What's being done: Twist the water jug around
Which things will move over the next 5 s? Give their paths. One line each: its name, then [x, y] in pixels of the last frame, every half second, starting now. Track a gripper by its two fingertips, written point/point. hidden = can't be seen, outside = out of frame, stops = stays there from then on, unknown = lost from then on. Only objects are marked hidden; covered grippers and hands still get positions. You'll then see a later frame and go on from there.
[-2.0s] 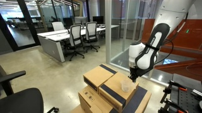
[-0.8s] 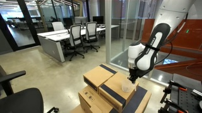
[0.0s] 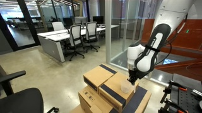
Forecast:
gripper: [133, 85]/[133, 85] [133, 85]/[133, 86] [133, 86]/[132, 86] [132, 86]/[131, 86] [132, 86]/[131, 87] [133, 88]/[132, 88] [134, 89]/[133, 90] [134, 90]/[133, 91] [133, 89]/[132, 89] stops

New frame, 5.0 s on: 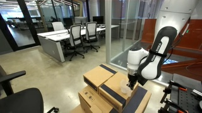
gripper: [132, 89]/[132, 90] [132, 90]/[132, 91] [132, 91]/[132, 92] [131, 91]/[130, 92] [130, 92]/[130, 92] [129, 92]/[129, 92] [128, 91]/[127, 91] [127, 90]/[127, 91] [127, 89]/[126, 90] stops

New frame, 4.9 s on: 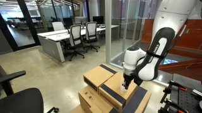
gripper: [127, 88]/[126, 89] [126, 89]/[126, 89] [126, 90]/[125, 90] [125, 88]/[124, 89] [124, 88]/[124, 89] [124, 89]/[123, 89] [123, 89]/[122, 89] [122, 87]/[121, 88] [121, 85]/[120, 86] [120, 85]/[120, 85] [120, 87]/[120, 88]

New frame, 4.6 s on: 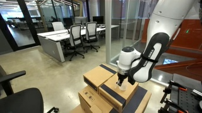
gripper: [120, 85]/[120, 86] [120, 87]/[120, 88] [120, 88]/[119, 88] [118, 88]/[118, 88] [117, 86]/[117, 87] [116, 85]/[116, 85] [116, 83]/[115, 84] stops

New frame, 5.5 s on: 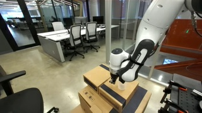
gripper: [114, 83]/[114, 84] [114, 82]/[114, 82] [114, 81]/[114, 81] [115, 80]/[114, 81] [115, 79]/[115, 80] [116, 79]/[116, 79] [117, 79]/[117, 79] [118, 78]/[117, 79] [117, 77]/[117, 78] stops

